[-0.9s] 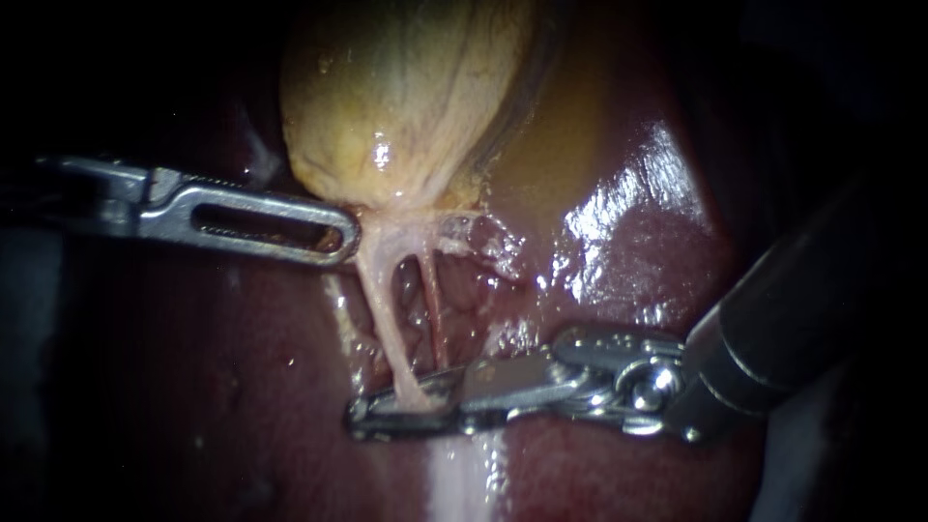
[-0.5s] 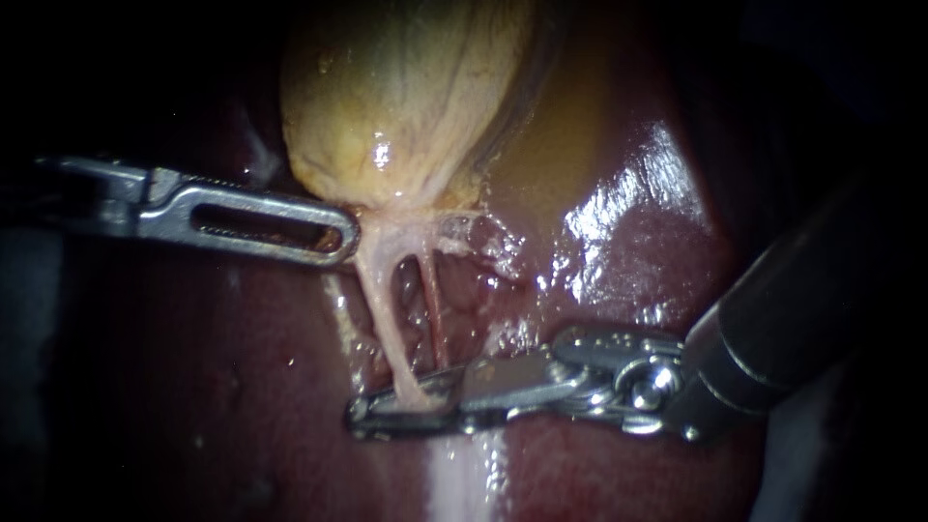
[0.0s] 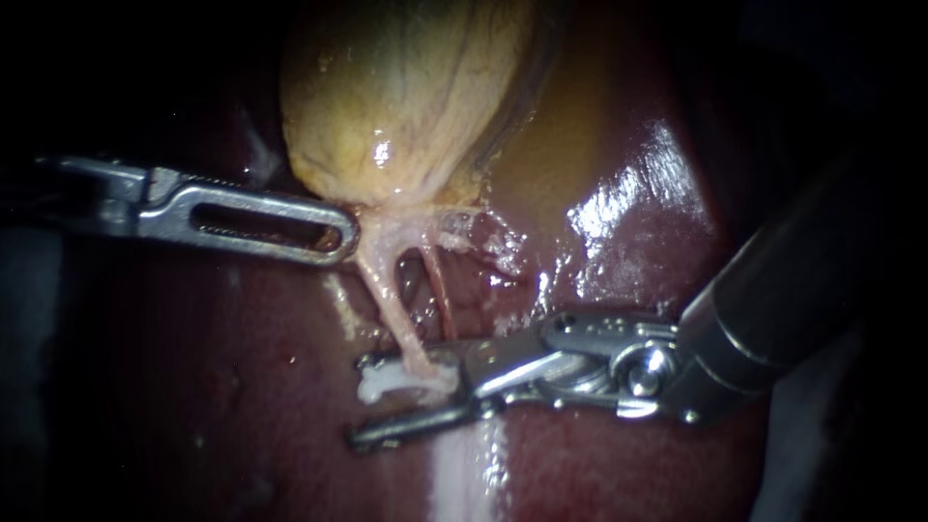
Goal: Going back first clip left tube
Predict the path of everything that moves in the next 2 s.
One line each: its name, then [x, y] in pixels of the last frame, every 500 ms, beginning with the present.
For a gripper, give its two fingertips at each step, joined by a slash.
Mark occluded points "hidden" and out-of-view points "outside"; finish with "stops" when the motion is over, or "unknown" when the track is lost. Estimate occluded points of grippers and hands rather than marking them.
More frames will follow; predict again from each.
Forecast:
thick pale pink duct: [393, 312] [397, 315] [396, 315] [399, 316] [412, 320]
left gripper: [355, 238]/[352, 231] [355, 238]/[352, 231] [355, 238]/[352, 231] [360, 239]/[357, 232] [380, 245]/[376, 238]
right gripper: [358, 362]/[351, 439] [373, 335]/[376, 418] [460, 312]/[461, 393] [544, 260]/[549, 352] [550, 260]/[552, 351]

